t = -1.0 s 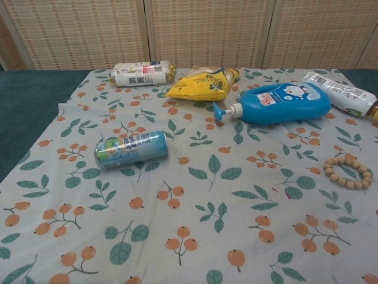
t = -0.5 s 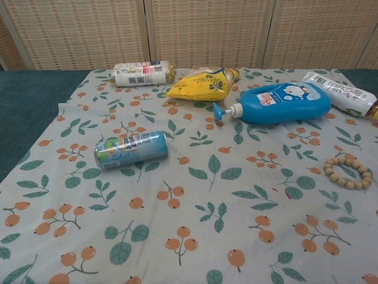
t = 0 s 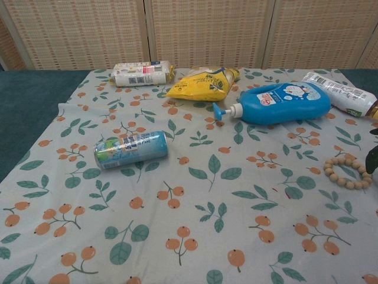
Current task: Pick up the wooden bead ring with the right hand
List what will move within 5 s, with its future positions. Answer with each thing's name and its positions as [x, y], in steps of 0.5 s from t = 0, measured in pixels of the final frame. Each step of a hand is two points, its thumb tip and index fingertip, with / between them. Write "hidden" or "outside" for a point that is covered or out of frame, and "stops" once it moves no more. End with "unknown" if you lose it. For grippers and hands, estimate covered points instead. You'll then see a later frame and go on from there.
wooden bead ring: [348, 173] [351, 173] [357, 178] [358, 177] [339, 147] [329, 142] [310, 151] [296, 166] [283, 178] [280, 180] [284, 180]
right robot hand: [377, 196]/[370, 172] [370, 197]/[353, 179] [366, 198]/[360, 186] [350, 176]/[344, 165] [336, 135]/[324, 144] [333, 124]/[310, 138] [339, 113]/[290, 144] [329, 121]/[281, 163] [304, 151]/[282, 184] [298, 168]/[285, 187] [298, 165]/[284, 184]

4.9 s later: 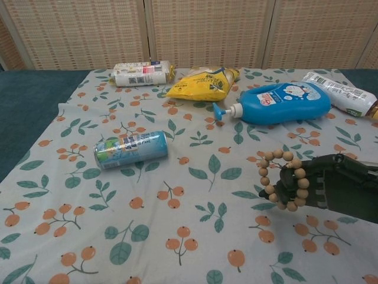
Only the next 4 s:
wooden bead ring: [283, 180] [286, 182] [286, 184] [287, 186] [282, 184] [287, 174] [321, 158] [342, 150] [343, 152]
right robot hand: [298, 166]/[289, 186] [298, 162]/[263, 176] [304, 150]/[279, 185] [300, 174]/[285, 189] [298, 181]/[274, 185] [305, 174]/[268, 170] [336, 159]/[312, 159] [364, 157]/[339, 146] [377, 168]/[340, 135]

